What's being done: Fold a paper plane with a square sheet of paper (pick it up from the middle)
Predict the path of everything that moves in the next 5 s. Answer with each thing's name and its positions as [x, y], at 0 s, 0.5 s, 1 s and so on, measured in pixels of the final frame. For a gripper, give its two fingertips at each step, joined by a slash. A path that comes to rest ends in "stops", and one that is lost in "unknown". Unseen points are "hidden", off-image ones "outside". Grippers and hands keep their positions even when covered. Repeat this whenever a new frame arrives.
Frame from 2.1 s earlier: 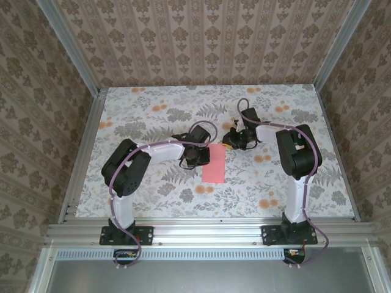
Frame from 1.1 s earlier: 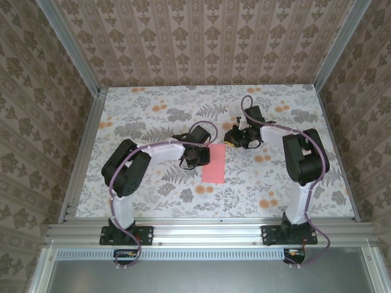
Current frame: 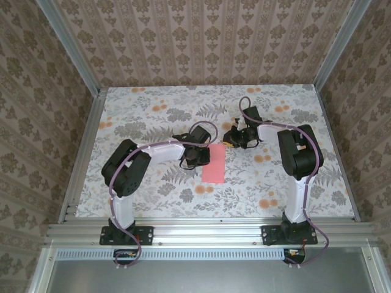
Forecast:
robot's left gripper: [204, 163]/[205, 163] [205, 163]/[205, 163] [205, 163]/[205, 163] [205, 163]/[205, 163] [205, 163]/[205, 163] [205, 163]/[205, 163] [205, 163]/[205, 163] [205, 163]/[205, 163] [205, 165]/[206, 165] [194, 163]/[202, 161] [201, 174]/[209, 171]
robot's right gripper: [223, 142]/[224, 143] [223, 142]/[225, 144] [222, 152]/[224, 153] [222, 154]/[224, 155] [221, 163]/[223, 164] [218, 170]/[220, 172] [220, 177]/[222, 178] [220, 179]/[222, 180] [222, 181]/[225, 182] [221, 162]/[227, 164] [222, 165]/[229, 166]

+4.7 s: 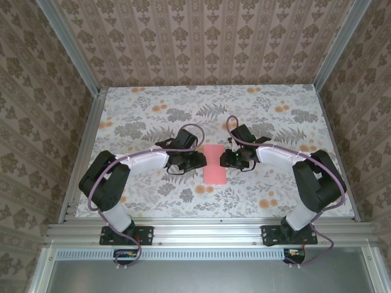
robot's left gripper: [196, 167]/[204, 164] [201, 177]/[209, 174] [203, 177]/[210, 175] [205, 175]/[210, 173] [205, 173]/[210, 171] [202, 174]/[210, 171] stops
robot's right gripper: [222, 164]/[228, 165] [222, 165]/[229, 166] [223, 166]/[230, 167] [225, 169]/[232, 170] [226, 170]/[233, 171] [226, 170]/[232, 170] [225, 169]/[230, 170] [223, 173]/[225, 174] [224, 174]/[226, 175] [222, 170]/[225, 170] [222, 170]/[226, 171]

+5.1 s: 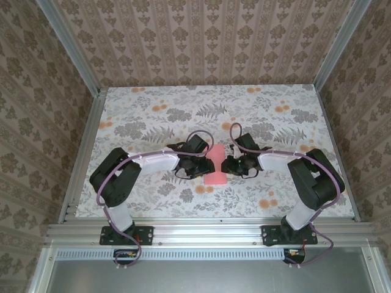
robot's left gripper: [202, 174]/[211, 171] [203, 174]/[213, 171] [203, 179]/[213, 176] [204, 179]/[214, 176] [205, 177]/[214, 173] [207, 170]/[214, 166] [207, 167]/[211, 164] stops
robot's right gripper: [222, 170]/[226, 171] [222, 170]/[226, 171] [222, 170]/[226, 171] [222, 170]/[226, 171] [222, 170]/[225, 171] [222, 170]/[225, 171] [222, 170]/[226, 171] [221, 168]/[227, 167] [209, 184]/[216, 177] [208, 183]/[213, 176] [208, 176]/[210, 174]

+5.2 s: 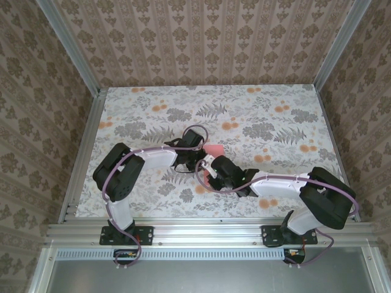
robot's left gripper: [207, 166]/[209, 164] [195, 162]/[201, 158] [183, 164]/[189, 160] [192, 162]/[197, 160] [205, 170]/[208, 169] [207, 173]/[209, 173] [210, 172]/[210, 172] [208, 174]/[208, 174] [206, 174]/[206, 174] stops
robot's right gripper: [209, 175]/[209, 174] [207, 172]/[207, 172] [202, 167]/[203, 167] [213, 162]/[214, 162] [220, 168]/[220, 168] [220, 164]/[220, 164] [220, 165]/[220, 165] [218, 159]/[219, 159] stops

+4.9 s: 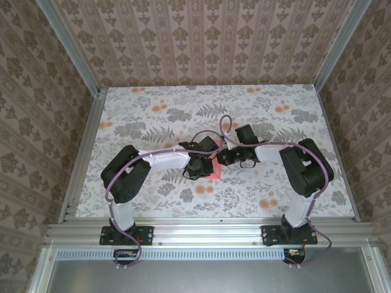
robot's left gripper: [204, 174]/[205, 174] [205, 174]/[205, 174] [205, 173]/[206, 173] [205, 173]/[206, 173] [204, 173]/[205, 173] [204, 173]/[205, 173] [204, 173]/[205, 173] [204, 173]/[205, 173] [207, 165]/[209, 164] [208, 158]/[209, 157] [209, 158]/[211, 157]

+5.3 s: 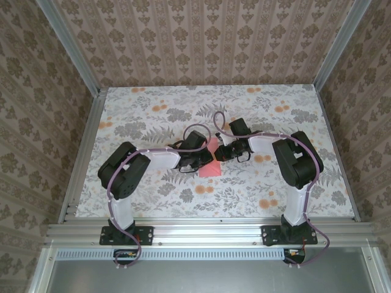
robot's right gripper: [215, 157]/[216, 157] [216, 151]/[221, 150] [214, 165]/[215, 165] [216, 170]/[217, 170] [219, 172]/[221, 172] [218, 168]/[223, 167] [218, 169]/[222, 169] [216, 169]/[216, 169] [212, 168]/[212, 168] [213, 167]/[217, 169] [209, 168]/[210, 169]

